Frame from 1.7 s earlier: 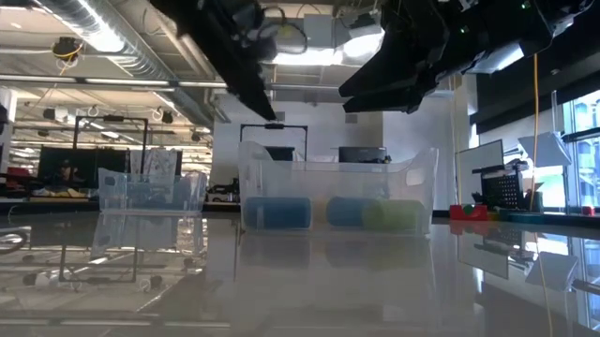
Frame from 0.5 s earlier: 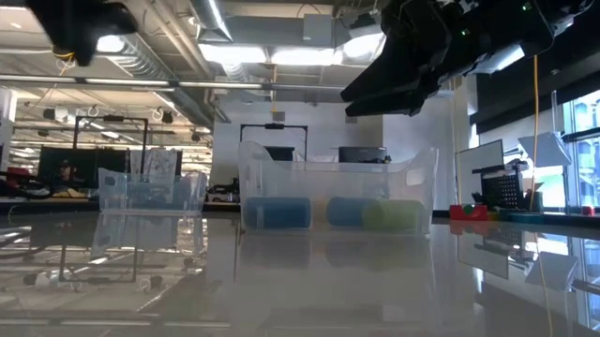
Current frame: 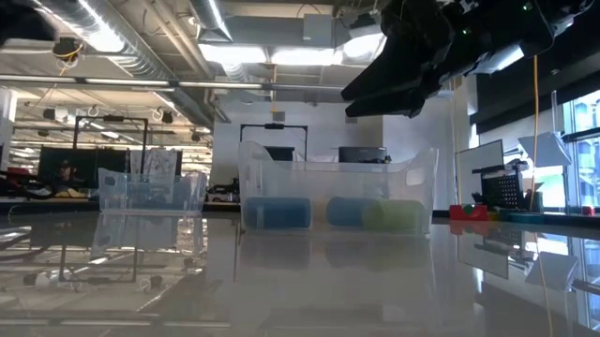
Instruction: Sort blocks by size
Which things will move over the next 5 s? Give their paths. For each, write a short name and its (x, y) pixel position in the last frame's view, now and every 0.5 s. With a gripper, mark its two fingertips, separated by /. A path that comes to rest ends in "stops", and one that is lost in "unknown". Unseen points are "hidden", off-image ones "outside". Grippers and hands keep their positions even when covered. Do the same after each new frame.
light green block: hidden hidden hidden hidden hidden hidden hidden hidden (21, 106) (165, 100) (260, 91)
robot's left gripper: outside outside outside outside outside outside outside outside (49, 117)/(40, 112) (193, 113)/(191, 110) (267, 96)/(268, 94)

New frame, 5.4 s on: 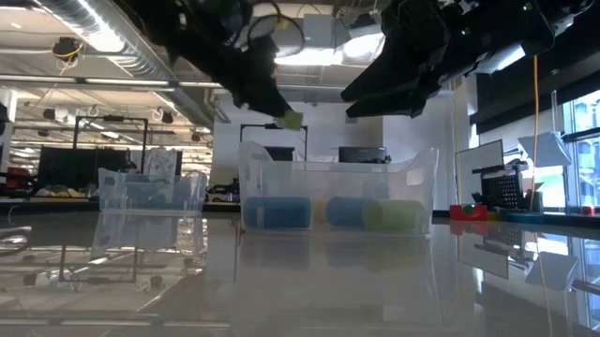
light green block: (289, 119) (293, 153) (289, 160) hidden hidden hidden hidden hidden hidden hidden hidden
robot's left gripper: (291, 118)/(292, 117) (290, 146)/(293, 145) (291, 147)/(295, 147) (277, 121)/(284, 120) (242, 84)/(245, 80) (222, 108)/(220, 101) stops
robot's right gripper: (342, 99)/(348, 115) (342, 99)/(348, 115) (342, 99)/(348, 115) (340, 96)/(346, 112) (364, 86)/(377, 97) (389, 128)/(405, 133) (418, 146)/(435, 147) (438, 186)/(457, 184) (438, 199)/(458, 197) (441, 209)/(461, 205) (434, 215)/(452, 214)

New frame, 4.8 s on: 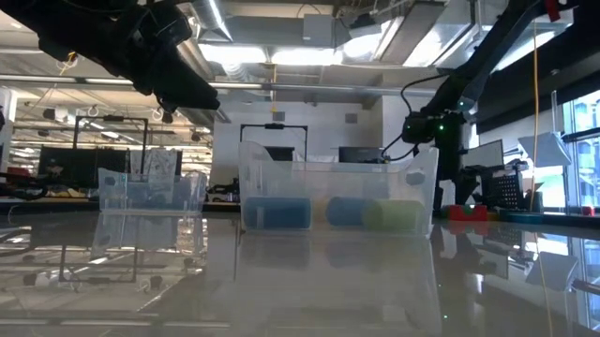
dark green block: (466, 211) (452, 198) (438, 186) (407, 157) (364, 117) (354, 116) (347, 182) (345, 205) (345, 209) stops
robot's left gripper: (219, 107)/(216, 99) (219, 106)/(216, 99) (219, 106)/(216, 99) (219, 106)/(216, 99) (219, 106)/(216, 99) (219, 106)/(216, 99) (219, 106)/(216, 99) (219, 107)/(216, 99) (219, 106)/(215, 98) (232, 76)/(226, 63) (151, 96)/(135, 71)
robot's right gripper: (437, 214)/(457, 211) (440, 216)/(450, 215) (429, 201)/(439, 201) (384, 152)/(392, 155) (342, 111)/(346, 119) (339, 115)/(341, 124) (335, 181)/(337, 184) (336, 197)/(339, 199) (330, 173)/(333, 179) (297, 103)/(300, 116) (295, 95)/(300, 107)

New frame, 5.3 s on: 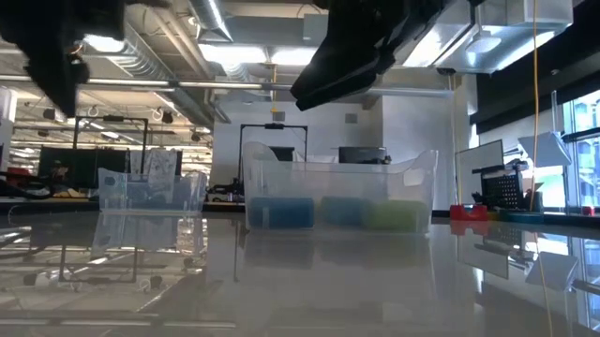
flat blue block: hidden hidden hidden hidden hidden hidden (4, 130) (59, 137) (114, 143) (158, 154) (157, 179)
robot's left gripper: (76, 118)/(65, 93) outside outside outside outside outside outside (130, 111)/(131, 109) (168, 118)/(174, 119) (169, 143)/(177, 146) (167, 162)/(177, 167)
robot's right gripper: (295, 95)/(300, 107) (296, 96)/(301, 108) (298, 98)/(303, 110) (298, 98)/(303, 110) (298, 98)/(303, 110) (298, 98)/(303, 110) (298, 99)/(303, 110) (298, 99)/(303, 110) (298, 102)/(302, 113) (299, 116)/(303, 124) (299, 115)/(303, 124)

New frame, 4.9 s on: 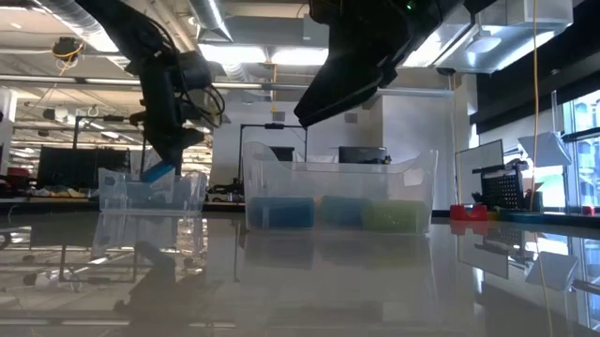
flat blue block: (157, 172) (157, 205) stops
red arch block: (468, 213) (468, 213) (468, 213) (468, 213) (468, 213) (468, 213) (468, 213) (468, 213) (467, 213) (465, 213) (453, 205)
robot's left gripper: (168, 160)/(176, 165) (169, 158)/(180, 164) (194, 101)/(203, 101) (192, 80)/(195, 73) (191, 92)/(190, 83) (183, 115)/(182, 106) stops
robot's right gripper: (299, 115)/(303, 124) (298, 115)/(303, 124) (298, 110)/(302, 122) (346, 69)/(343, 86) (402, 112)/(402, 111) (424, 149)/(427, 144) (441, 182)/(457, 177) (440, 202)/(459, 199) (442, 217)/(462, 213) (451, 219)/(458, 218) (439, 209)/(444, 208)

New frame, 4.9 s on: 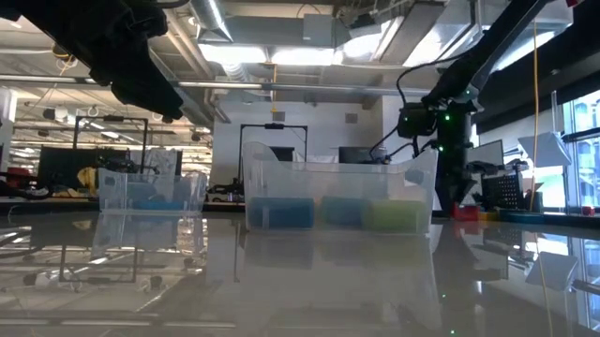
red arch block: (464, 213) (410, 176) (360, 153) (328, 153) (326, 160) hidden hidden hidden hidden hidden hidden
robot's right gripper: (445, 214)/(449, 213) (398, 177)/(402, 177) (341, 139)/(345, 141) (313, 148)/(317, 149) (314, 155)/(320, 157) (311, 147)/(322, 150) (348, 98)/(356, 101) (406, 80)/(410, 85) (479, 61)/(478, 71) outside outside

